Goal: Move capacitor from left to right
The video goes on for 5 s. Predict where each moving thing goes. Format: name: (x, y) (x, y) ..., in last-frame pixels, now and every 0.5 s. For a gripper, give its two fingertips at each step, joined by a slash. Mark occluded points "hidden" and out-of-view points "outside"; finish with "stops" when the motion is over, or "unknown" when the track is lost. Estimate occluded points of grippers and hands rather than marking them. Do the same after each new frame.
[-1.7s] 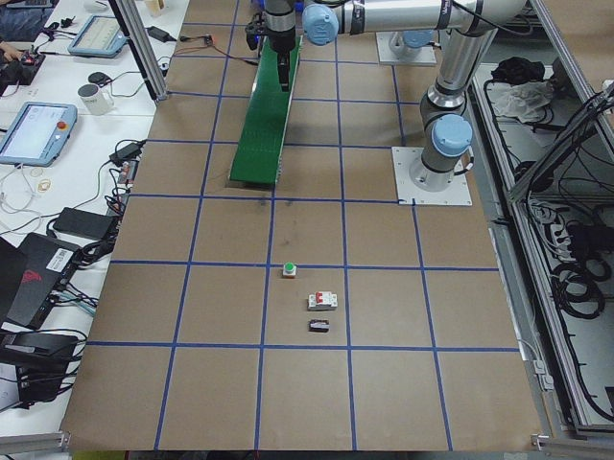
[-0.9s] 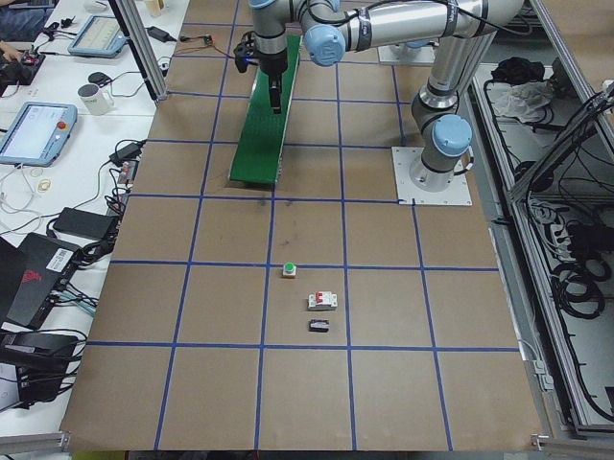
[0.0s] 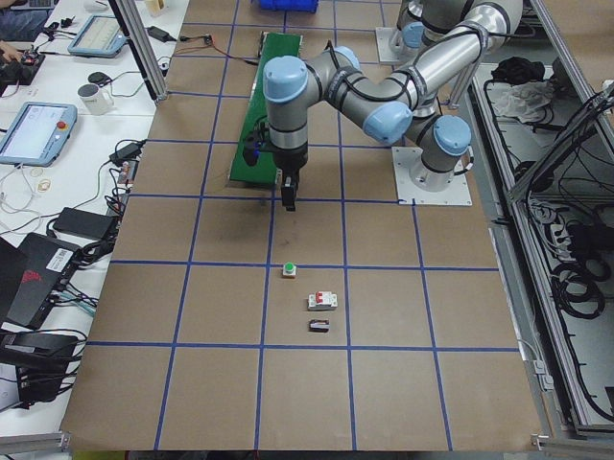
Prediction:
robot's left gripper: (294, 217)/(297, 190) (316, 296)/(317, 263) (316, 336)/(317, 302) (308, 344)/(310, 311) (308, 345)/(310, 312) (309, 345)/(311, 313) (312, 347)/(314, 315) (312, 346)/(314, 316) (312, 342)/(313, 318) stops

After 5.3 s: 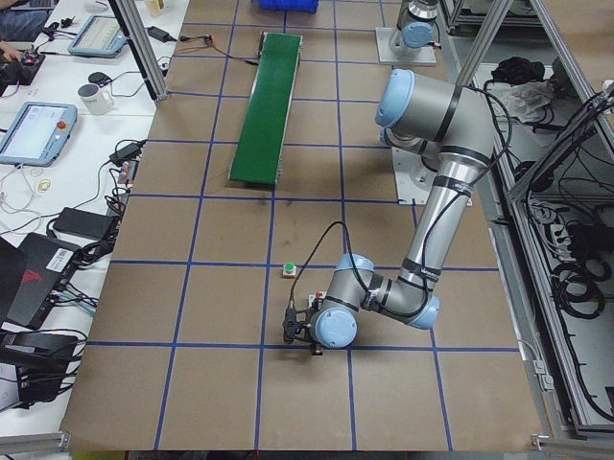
dark cylindrical capacitor: hidden hidden hidden hidden (306, 304) (276, 238) (252, 176) (251, 156) stops
robot's left gripper: (312, 336)/(313, 314) (313, 330)/(314, 315) (320, 328)/(321, 317) (326, 332)/(326, 320) (308, 306)/(309, 294) (271, 242)/(273, 231) (248, 180)/(249, 171) (252, 159)/(253, 151) (255, 161)/(257, 154) (250, 166)/(251, 159) (250, 166)/(252, 158)

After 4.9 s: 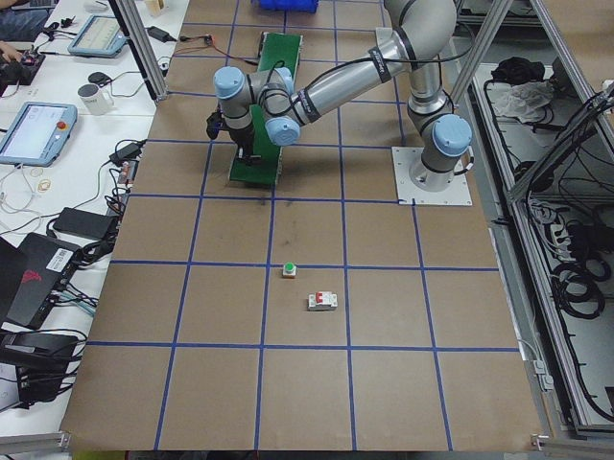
dark cylindrical capacitor: (252, 160) (252, 157) (252, 154) (253, 149) (255, 140) (257, 130) (259, 122) (261, 114) (263, 106) (265, 98) (267, 90)
robot's left gripper: (250, 165)/(252, 158) (250, 165)/(252, 157) (243, 163)/(246, 149) (250, 145)/(251, 123) (273, 118)/(273, 96) (287, 87)/(288, 66) (289, 80)/(289, 60) (286, 78)/(287, 59) (279, 77)/(281, 59) (276, 72)/(279, 54) (272, 63)/(276, 45)
robot's right gripper: outside outside outside outside (285, 7)/outside (279, 28)/(281, 21) (276, 33)/(279, 28) (275, 33)/(278, 28) (274, 38)/(277, 34) stops

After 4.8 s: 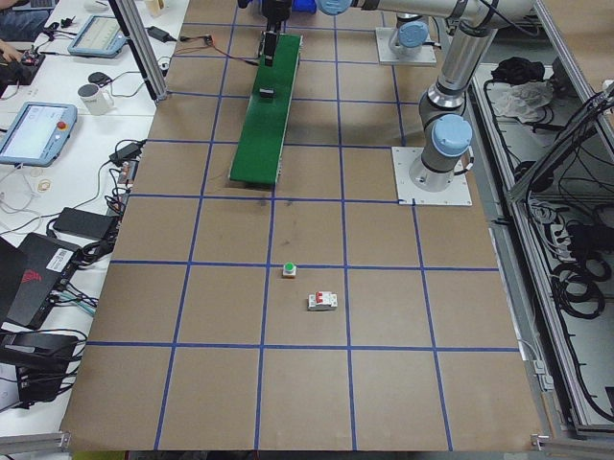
dark cylindrical capacitor: (266, 93) (267, 86) (269, 79) (271, 71) (273, 64) (274, 58) (275, 54) hidden hidden hidden hidden
robot's left gripper: (269, 66)/(273, 49) (278, 64)/(282, 46) (280, 71)/(283, 54) (280, 67)/(283, 49) (275, 71)/(279, 53) (276, 67)/(279, 49) (275, 68)/(278, 49) (276, 65)/(279, 45) (277, 65)/(280, 45) (281, 65)/(284, 44) (282, 64)/(285, 44)
robot's right gripper: (274, 39)/(277, 34) (276, 41)/(279, 36) (276, 41)/(279, 36) (276, 41)/(279, 36) (276, 41)/(279, 37) (276, 43)/(280, 38) (279, 48)/(281, 42) (282, 49)/(284, 43) (278, 35)/(279, 31) outside outside

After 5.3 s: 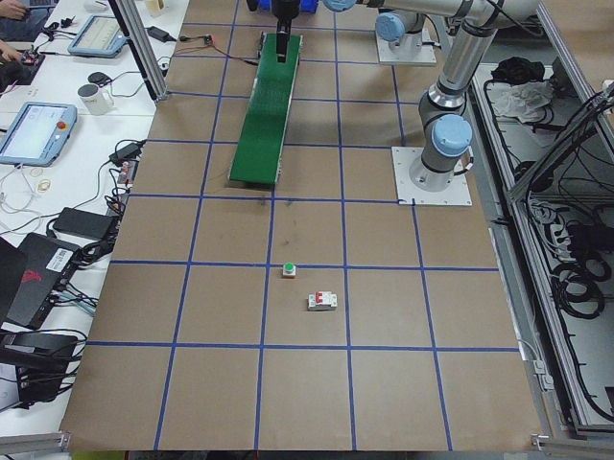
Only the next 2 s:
robot's left gripper: (282, 63)/(285, 43) (284, 60)/(286, 40) (287, 58)/(290, 38) (294, 63)/(296, 43) (294, 67)/(295, 50)

